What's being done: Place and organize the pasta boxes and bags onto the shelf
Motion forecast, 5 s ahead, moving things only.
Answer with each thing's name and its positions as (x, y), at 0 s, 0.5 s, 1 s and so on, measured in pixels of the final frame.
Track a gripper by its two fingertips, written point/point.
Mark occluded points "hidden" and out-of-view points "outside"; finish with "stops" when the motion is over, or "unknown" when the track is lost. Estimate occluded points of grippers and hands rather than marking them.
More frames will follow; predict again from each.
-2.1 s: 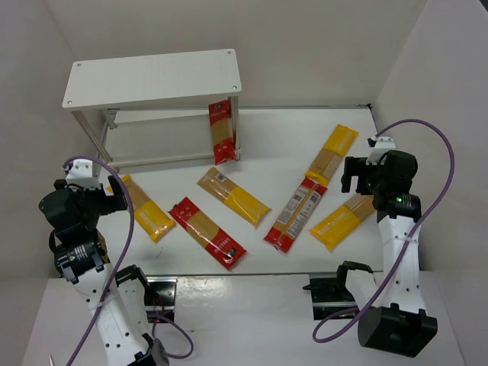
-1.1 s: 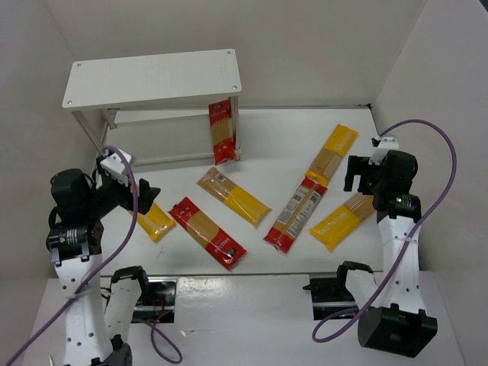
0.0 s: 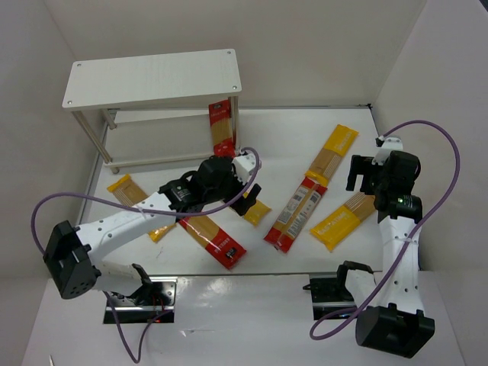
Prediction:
red spaghetti bag with barcode: (296, 215) (296, 215) (296, 215) (296, 215) (296, 215) (294, 215) (281, 213) (253, 201) (221, 187) (185, 175) (183, 177)
yellow spaghetti bag: (234, 197) (234, 197) (234, 197) (234, 197) (234, 197) (234, 197) (231, 196) (216, 188) stops
robot's left gripper: (238, 183)/(256, 201) (272, 198)/(291, 212) (279, 208)/(297, 224) (286, 209)/(303, 225) (289, 208)/(307, 224) (292, 212)/(301, 219) (278, 211)/(282, 214) (247, 201)/(252, 204) (216, 175)/(221, 177) (177, 172)/(183, 173) (175, 176)/(181, 177)

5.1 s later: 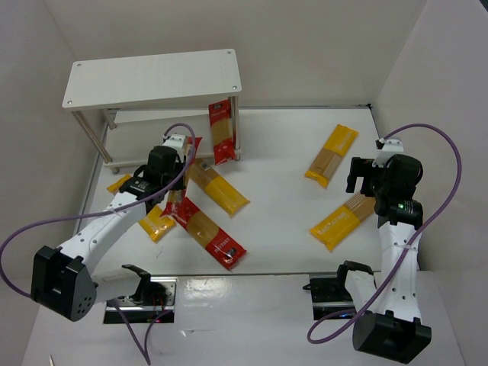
red spaghetti bag with barcode: (182, 178) (179, 174) (176, 169) (177, 159) (184, 149) (192, 142) (196, 137) (199, 134) (201, 135) stops
robot's left gripper: (177, 175)/(183, 176) (176, 173)/(182, 174) (172, 173)/(176, 172) (177, 160)/(180, 158) (186, 149)/(189, 146) (194, 144)/(197, 141) (194, 136)/(197, 134) (198, 132)/(201, 129) (200, 132)/(203, 129) (194, 133)/(207, 123) (183, 135)/(196, 125)
robot's right gripper: (349, 178)/(378, 179) (349, 178)/(378, 179) (352, 178)/(382, 180) (353, 178)/(382, 180) (353, 178)/(382, 180) (353, 178)/(383, 179) (357, 178)/(387, 181) stops

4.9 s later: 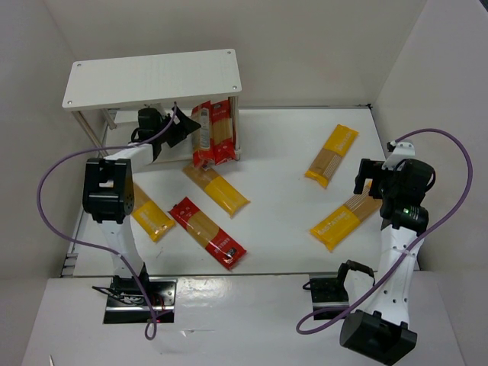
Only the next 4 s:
robot's left gripper: (186, 135)/(199, 125) (169, 146)/(182, 137) (158, 159)/(176, 155) (149, 168)/(172, 169) (128, 172)/(156, 174) (99, 184)/(132, 182) (102, 183)/(135, 182) stops
robot's right gripper: (357, 178)/(387, 180) (357, 178)/(387, 179) (357, 177)/(388, 178) (356, 177)/(387, 177) (354, 177)/(386, 175) (353, 178)/(383, 176) (348, 180)/(378, 176) stops

